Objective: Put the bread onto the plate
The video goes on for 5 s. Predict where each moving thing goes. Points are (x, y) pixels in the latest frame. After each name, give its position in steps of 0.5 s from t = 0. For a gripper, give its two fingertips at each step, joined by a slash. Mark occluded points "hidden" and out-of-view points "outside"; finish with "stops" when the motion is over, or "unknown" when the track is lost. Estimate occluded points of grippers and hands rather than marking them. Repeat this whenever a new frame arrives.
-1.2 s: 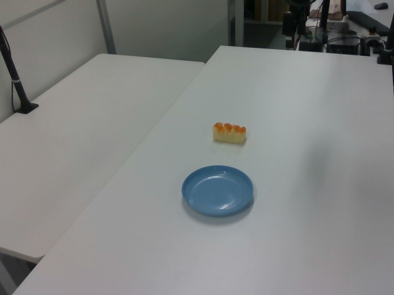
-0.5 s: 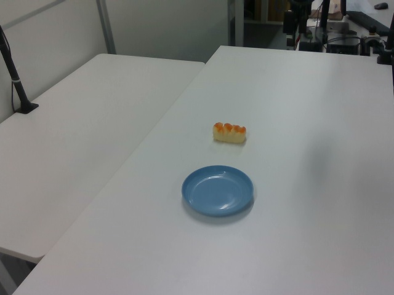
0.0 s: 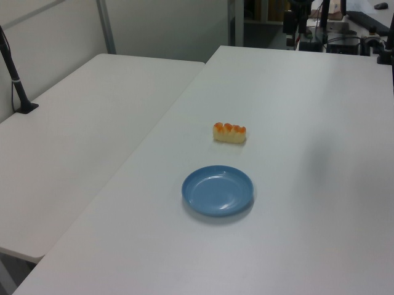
bread loaf: (230, 133) (230, 133) (230, 133) (230, 133) (230, 133) (228, 132) (223, 132) (222, 144) (225, 168) (222, 182) (219, 186)
gripper: (302, 33)/(291, 46) (299, 35)/(289, 47) (280, 56)/(271, 68) (255, 88)/(245, 101) (239, 121)/(229, 134) (233, 133)/(227, 143) (223, 131)/(219, 138) (225, 146)/(221, 154) (227, 166)/(224, 174) (224, 186)/(219, 196) (223, 187)/(217, 200)

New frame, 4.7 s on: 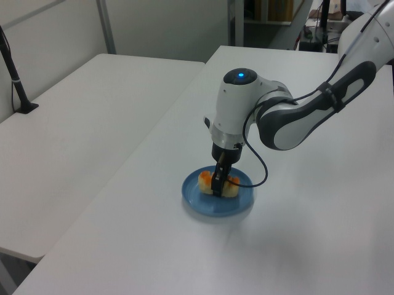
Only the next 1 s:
gripper: (222, 185)/(217, 196) (222, 180)/(213, 199) (220, 142)/(210, 160)

